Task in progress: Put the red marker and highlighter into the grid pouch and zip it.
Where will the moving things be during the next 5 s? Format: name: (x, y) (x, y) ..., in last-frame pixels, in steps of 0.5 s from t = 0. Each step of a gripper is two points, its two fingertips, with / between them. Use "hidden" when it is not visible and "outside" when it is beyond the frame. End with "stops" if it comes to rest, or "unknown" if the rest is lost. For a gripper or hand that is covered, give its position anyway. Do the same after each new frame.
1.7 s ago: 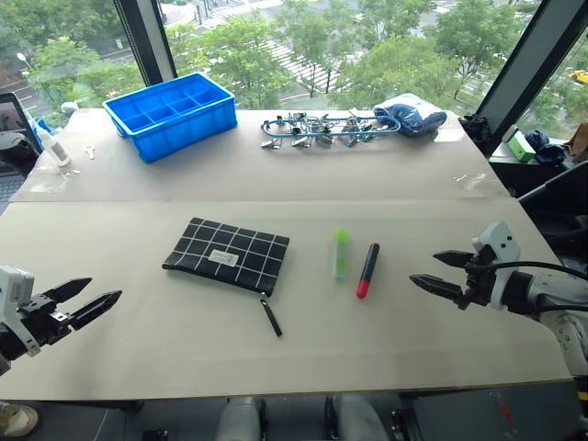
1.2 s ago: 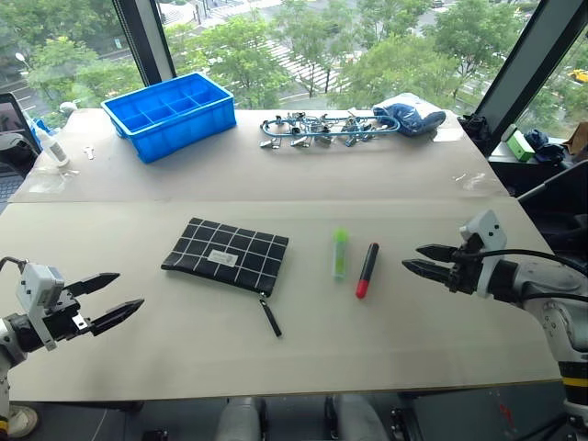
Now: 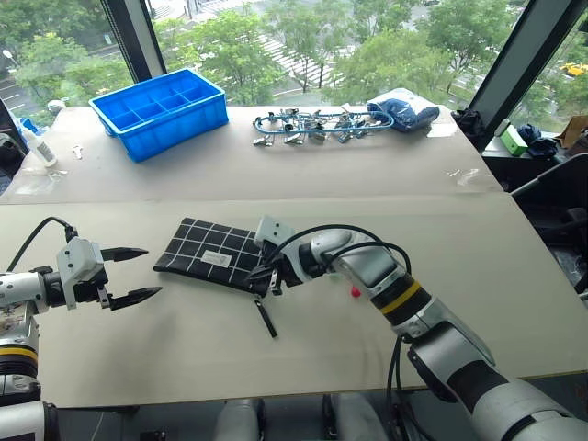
black grid pouch: (220, 255) (219, 253) (225, 247) (233, 246) (240, 245) (242, 246) (243, 249) (242, 249) (242, 248) (240, 245) (235, 236)
left gripper: (149, 252)/(163, 288) (150, 251)/(164, 287) (153, 249)/(166, 286) (157, 249)/(171, 285) (163, 249)/(176, 285) (177, 249)/(187, 288) (198, 245)/(205, 285) (197, 240)/(204, 278) (198, 257)/(200, 274) (198, 266)/(198, 270) (197, 263)/(198, 266)
right gripper: (253, 269)/(245, 279) (252, 275)/(247, 284) (261, 273)/(257, 279) (271, 255)/(266, 262) (280, 243)/(274, 250) (284, 251)/(280, 258) (285, 258)/(281, 263) (285, 258)/(281, 263) (286, 257)/(282, 262) (284, 235)/(279, 242) (298, 174)/(281, 191)

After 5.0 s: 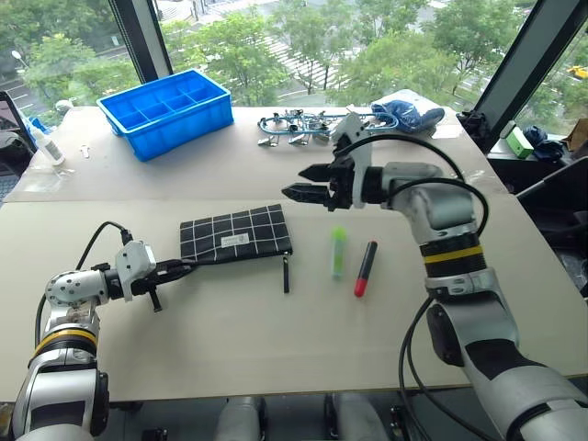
black grid pouch: (235, 236) (245, 226) (254, 215) (257, 213) (257, 213) (258, 209) (262, 210) (267, 212) (271, 213) stops
left gripper: (197, 263)/(198, 266) (205, 251)/(206, 254) (214, 239)/(215, 242) (218, 235)/(219, 239) (220, 233)/(221, 237) (223, 230)/(224, 233) (225, 233)/(226, 237) (227, 236)/(228, 240) (230, 237)/(231, 241) (234, 236)/(235, 240) (236, 238)/(237, 241)
right gripper: (298, 174)/(281, 191) (306, 195)/(287, 209) (314, 216)/(292, 228) (305, 222)/(287, 230) (290, 223)/(281, 228) (264, 217)/(261, 220) (276, 221)/(269, 229) (289, 225)/(278, 239) (326, 235)/(308, 249) (398, 256)/(371, 259) (381, 250)/(355, 254)

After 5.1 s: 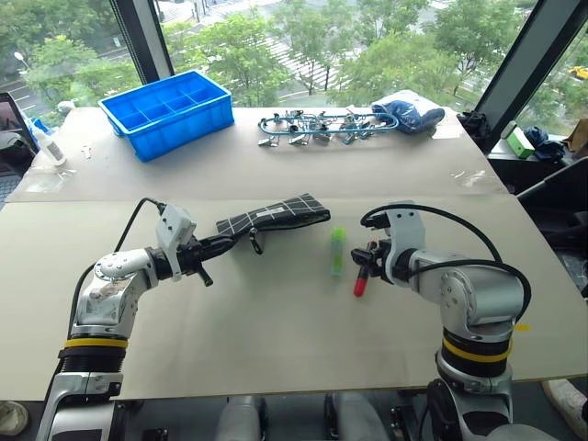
black grid pouch: (275, 214) (275, 214) (277, 215) (279, 213) (279, 211) (285, 219) (286, 218) (286, 217) (285, 218) stops
red and black marker: (367, 269) (367, 269) (372, 267) (360, 226) (337, 212) (327, 218) (331, 213) (337, 220) (331, 225) (299, 224) hidden
right gripper: (377, 249)/(351, 253) (377, 262)/(349, 266) (375, 265)/(363, 268) (362, 225)/(357, 230) (342, 208)/(339, 216) (329, 211)/(327, 219) (334, 207)/(332, 215) (343, 215)/(340, 223) (338, 218)/(336, 226) (302, 217)/(300, 225) (288, 209)/(286, 236)

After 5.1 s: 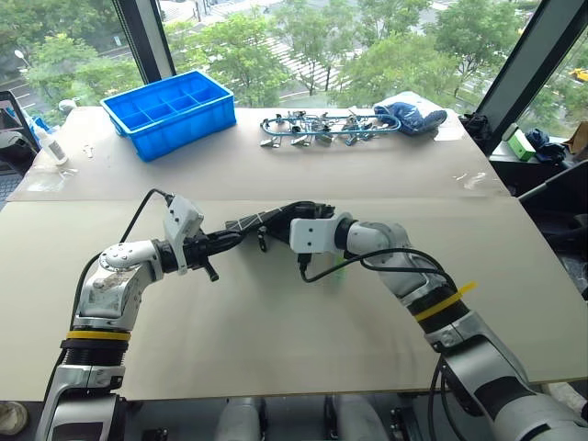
black grid pouch: (285, 222) (291, 224) (290, 226) (289, 223) (289, 223) (290, 224) (291, 225) (292, 226) (291, 220) (292, 230) (295, 229)
green highlighter: (339, 254) (339, 254) (339, 254) (339, 254) (343, 251) (342, 242) (339, 232) (335, 227) (322, 224) (293, 233) hidden
right gripper: (288, 208)/(285, 239) (337, 192)/(329, 221) (352, 243)/(332, 257) (349, 253)/(325, 261) (346, 253)/(335, 257) (344, 241)/(338, 248) (342, 226)/(338, 238) (340, 218)/(337, 233) (326, 214)/(324, 230) (293, 223)/(291, 240) (312, 248)/(309, 266)

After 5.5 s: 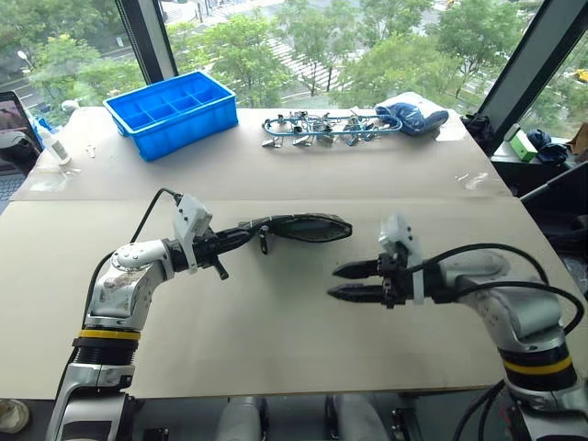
black grid pouch: (298, 228) (299, 227) (300, 226) (300, 226) (299, 225) (307, 228) (329, 235) (315, 232) (302, 230) stops
left gripper: (254, 231)/(254, 234) (255, 231)/(256, 234) (256, 231)/(257, 234) (256, 231)/(257, 234) (256, 231)/(257, 234) (263, 233)/(264, 237) (280, 241)/(281, 244) (270, 235)/(271, 239) (259, 232)/(260, 236) stops
right gripper: (332, 273)/(326, 292) (287, 259)/(276, 273) (274, 242)/(261, 253) (269, 239)/(256, 251) (261, 234)/(254, 241) (281, 241)/(279, 244) (328, 261)/(326, 265) (304, 250)/(301, 255) (269, 250)/(261, 262) (297, 263)/(289, 275) (307, 242)/(292, 251)

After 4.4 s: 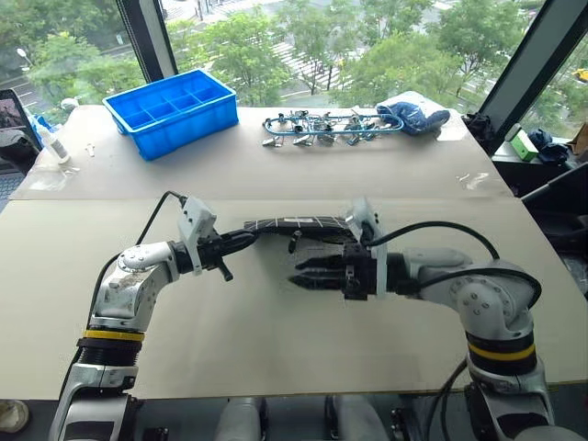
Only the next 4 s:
black grid pouch: (302, 230) (302, 229) (301, 225) (300, 222) (304, 221) (311, 223) (304, 223) (296, 230) (300, 245)
left gripper: (257, 234)/(258, 238) (257, 233)/(258, 237) (256, 231)/(257, 235) (256, 230)/(257, 234) (259, 231)/(260, 235) (267, 234)/(268, 238) (259, 232)/(260, 235) (252, 238)/(253, 241) (260, 256)/(262, 266)
right gripper: (295, 267)/(288, 279) (305, 246)/(291, 256) (305, 234)/(284, 242) (299, 229)/(288, 234) (314, 229)/(310, 232) (353, 233)/(350, 236) (389, 233)/(379, 237) (412, 240)/(397, 248) (413, 255)/(401, 266)

